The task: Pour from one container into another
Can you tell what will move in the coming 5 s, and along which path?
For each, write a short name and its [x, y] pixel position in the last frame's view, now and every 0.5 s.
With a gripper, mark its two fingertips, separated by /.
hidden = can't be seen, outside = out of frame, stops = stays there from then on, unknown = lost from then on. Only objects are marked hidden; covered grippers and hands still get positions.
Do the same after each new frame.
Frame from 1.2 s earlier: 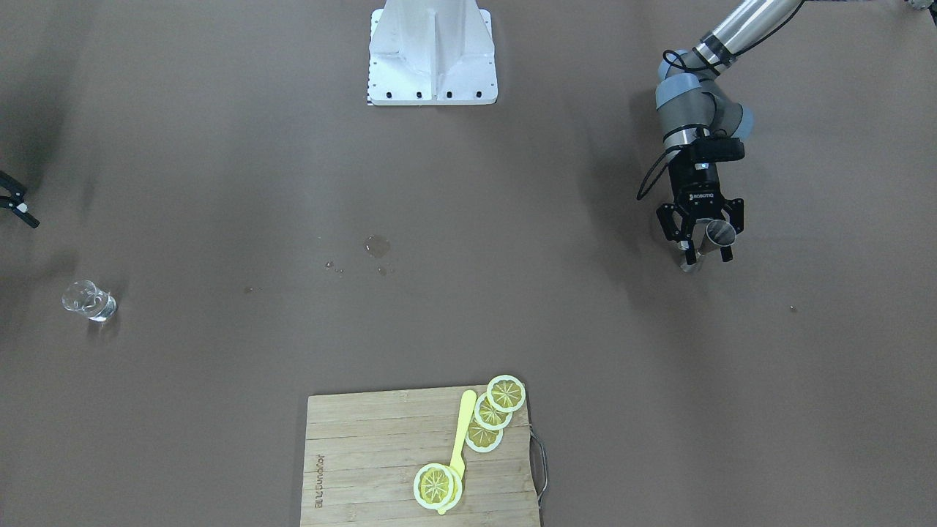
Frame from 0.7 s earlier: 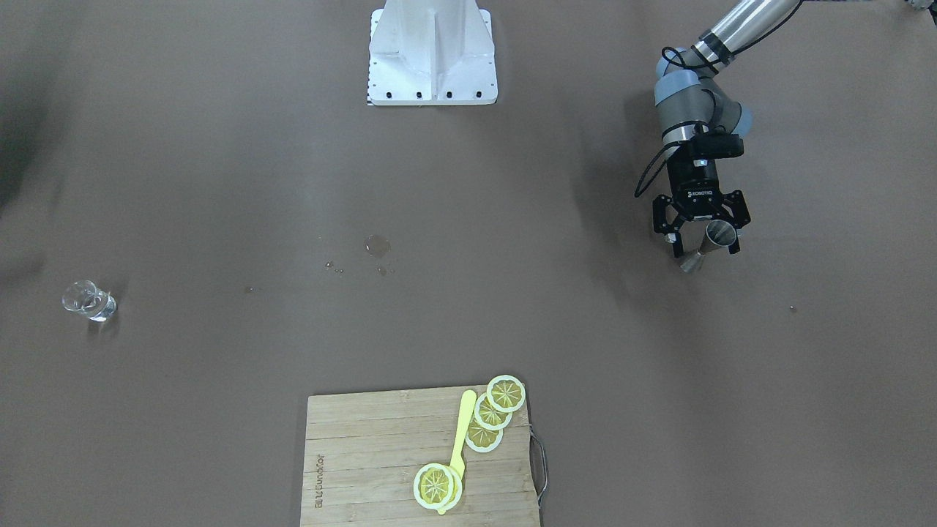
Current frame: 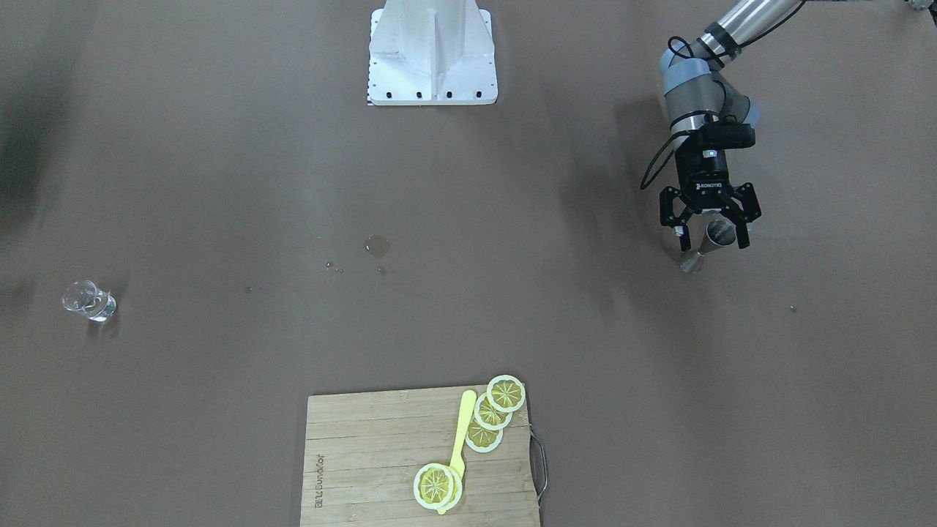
robot's left gripper: [743, 248]/[689, 251] [746, 235]/[690, 234] [722, 240]/[666, 230] [702, 250]/[648, 236] [713, 286]/[652, 270] [781, 307]/[707, 292] [807, 306]/[730, 286] [842, 278]/[770, 254] [921, 232]/[858, 207] [934, 211]/[880, 198] outside/[918, 159]

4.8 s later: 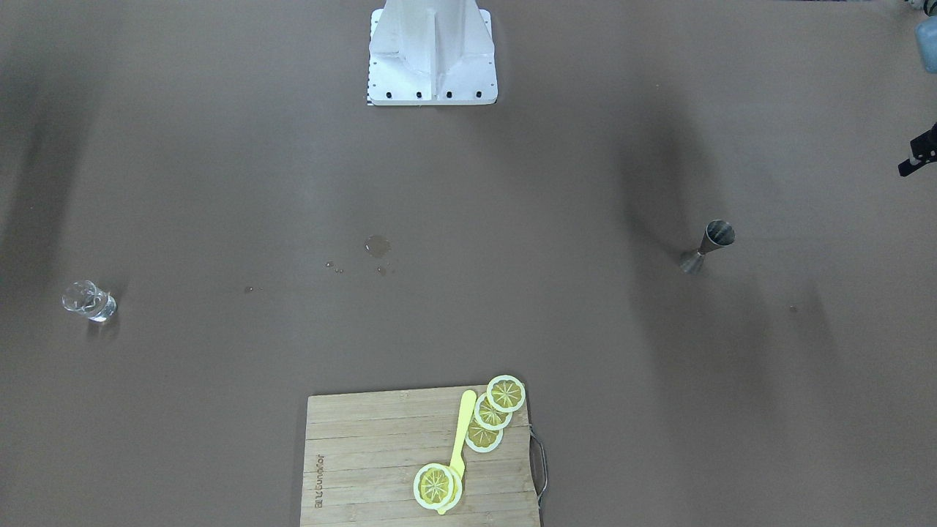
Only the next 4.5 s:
robot's left gripper: outside/[902, 174] outside/[936, 147] outside outside outside stops

